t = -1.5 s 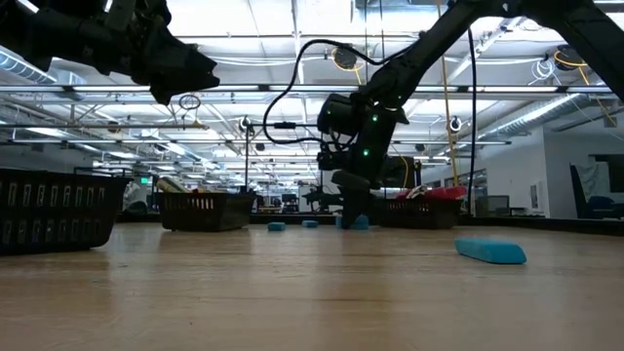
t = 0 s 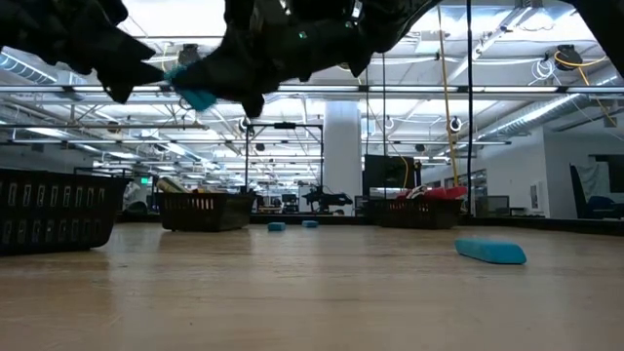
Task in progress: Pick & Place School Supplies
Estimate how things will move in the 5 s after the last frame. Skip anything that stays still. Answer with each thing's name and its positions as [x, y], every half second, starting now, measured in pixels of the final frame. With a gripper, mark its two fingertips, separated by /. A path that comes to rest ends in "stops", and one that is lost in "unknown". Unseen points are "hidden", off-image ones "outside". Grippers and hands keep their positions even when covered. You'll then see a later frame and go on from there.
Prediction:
blue eraser: [190, 88] [191, 85] [192, 82] [190, 77] [187, 73] [174, 81] [123, 119] [60, 171] [48, 202] [35, 232] [35, 232]
robot's left gripper: [167, 78]/[155, 59] [192, 72]/[177, 51] [198, 75]/[187, 57] [197, 67]/[192, 60] [195, 58]/[194, 57] [186, 69]/[186, 68] [128, 92]/[128, 91] [61, 158]/[60, 158] [76, 161]/[66, 153] [155, 95]/[149, 77] [222, 74]/[220, 58]
robot's right gripper: [178, 82]/[179, 85] [181, 75]/[182, 77] [178, 64]/[179, 67] [180, 66]/[180, 68] [179, 67]/[182, 76] [181, 74]/[186, 86] [207, 111]/[211, 126] [266, 140]/[267, 149] [301, 177]/[304, 180] [309, 178]/[318, 182] [310, 179]/[320, 187]

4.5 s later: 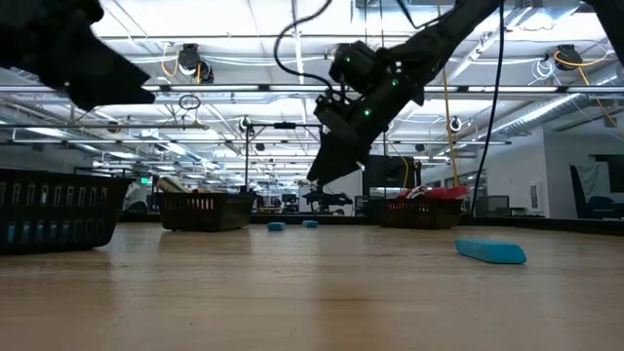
blue eraser: [310, 224] [310, 224] [310, 224] [313, 224] [317, 224] [317, 225] [312, 223] [290, 214] [283, 221] stops
robot's left gripper: [155, 95]/[149, 77] [222, 74]/[220, 58] [238, 90]/[235, 75] [238, 89]/[234, 74] [238, 85]/[234, 68] [239, 79]/[234, 61] [237, 82]/[232, 64] [235, 89]/[229, 74] [197, 66]/[186, 48] [190, 70]/[178, 52] [191, 72]/[181, 55]
robot's right gripper: [309, 178]/[318, 182] [310, 179]/[320, 187] [310, 207]/[322, 212] [307, 208]/[319, 213] [306, 216]/[318, 220] [322, 226]/[331, 226] [333, 224]/[334, 223] [313, 180]/[313, 180] [303, 178]/[304, 178] [323, 191]/[322, 191] [319, 217]/[314, 206]

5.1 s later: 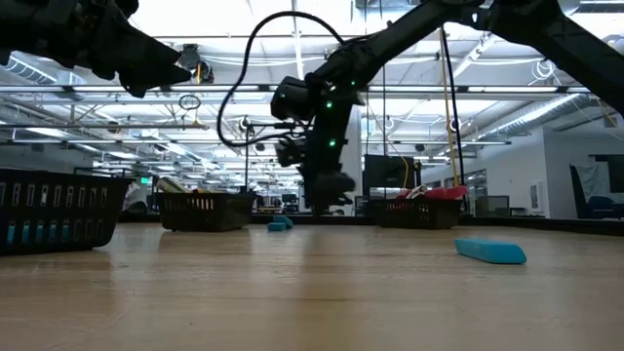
blue eraser: [283, 221] [283, 221] [283, 221] [283, 221] [283, 221] [283, 221] [285, 221] [287, 221] [267, 162] [178, 161] [89, 161]
blue eraser: [276, 226] [276, 226] [276, 226] [276, 226] [276, 226] [277, 226] [279, 226] [289, 227] stops
black plastic basket: [54, 212] [54, 212] [54, 212] [54, 212] [54, 212] [54, 212] [54, 212] [54, 212] [54, 212] [42, 211] [30, 210]
robot's left gripper: [191, 72]/[181, 56] [192, 74]/[184, 58] [244, 136]/[245, 127] [288, 174]/[297, 167] [289, 203]/[304, 201] [277, 223]/[293, 222] [281, 224]/[291, 223] [288, 221]/[290, 221] [270, 164]/[271, 164] [171, 135]/[172, 134] [66, 167]/[66, 166]
robot's right gripper: [321, 216]/[314, 206] [295, 212]/[290, 203] [279, 34]/[277, 46] [358, 25]/[351, 37] [379, 16]/[368, 28] [379, 18]/[368, 28] [378, 15]/[368, 25] [378, 14]/[367, 24] [379, 18]/[368, 29] [385, 27]/[372, 40] [383, 15]/[371, 31]

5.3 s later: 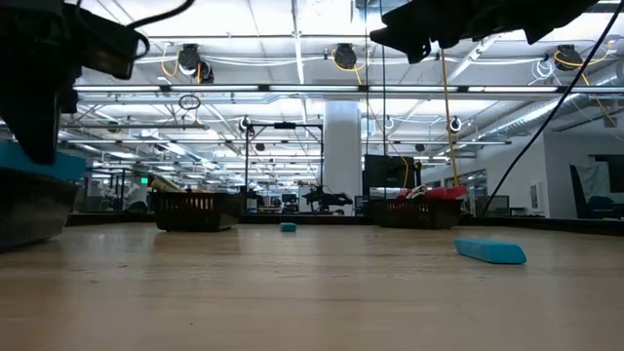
robot's left gripper: [48, 167]/[47, 166] [4, 156]/[3, 154] [44, 180]/[33, 165] [196, 160]/[204, 147] [271, 180]/[288, 164] [281, 191]/[300, 185] [275, 214]/[296, 211] [283, 214]/[305, 209] [287, 225]/[303, 223] [276, 221]/[296, 220] [282, 233]/[305, 232]
robot's right gripper: [382, 16]/[371, 32] [380, 21]/[370, 36] [380, 23]/[371, 38] [381, 26]/[371, 41] [381, 41]/[372, 51] [384, 43]/[375, 53] [388, 34]/[379, 44] [388, 34]/[378, 43] [402, 0]/[392, 12] [404, 6]/[394, 17] outside/[396, 8]

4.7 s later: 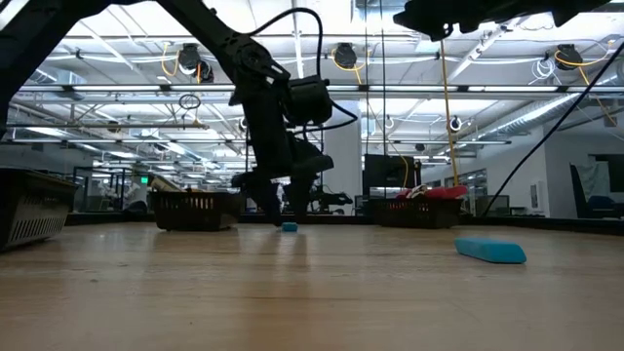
blue eraser: [289, 227] [289, 227] [287, 227] [282, 193] [295, 217] [318, 235] [318, 235] [318, 235] [318, 235] [317, 235] [295, 214]
robot's left gripper: [277, 225]/[299, 225] [282, 233]/[303, 233] [286, 235]/[290, 235] [283, 193]/[286, 192] [230, 128]/[230, 128] [141, 136]/[141, 136] [205, 148]/[206, 146] [204, 175]/[204, 172] [221, 160]/[222, 157] [227, 155]/[228, 151] [221, 157]/[222, 154]
robot's right gripper: [405, 4]/[394, 16] outside/[396, 9] outside/[396, 9] outside/[396, 9] [410, 8]/[398, 20] [411, 48]/[396, 61] [351, 147]/[340, 153] [332, 208]/[327, 208] [330, 240]/[325, 235] [329, 241]/[328, 240] [309, 215]/[307, 214]

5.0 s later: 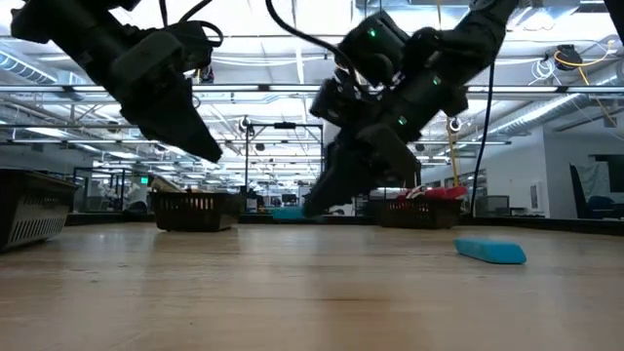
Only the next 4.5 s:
blue eraser: [295, 214] [242, 139] [199, 131] [172, 115] [23, 250] [25, 250] [25, 250] [25, 250] [30, 248] [55, 241]
black plastic basket: [24, 210] [24, 210] [24, 210] [24, 210] [23, 208] [23, 208] [32, 195] [36, 206] stops
robot's left gripper: [221, 157]/[222, 154] [167, 135]/[165, 132] [104, 139]/[101, 135] [40, 149]/[35, 143] [130, 115]/[127, 109] [40, 110]/[19, 95] outside [65, 175]/outside [64, 230]/outside [83, 253]/[31, 266]
robot's right gripper: [309, 215]/[307, 214] [256, 143]/[255, 143] [203, 123]/[203, 123] [187, 109]/[187, 110] [187, 109]/[187, 109] [221, 152]/[220, 152] [284, 182]/[274, 175] [321, 188]/[306, 181] [335, 191]/[320, 184] [339, 183]/[324, 177]

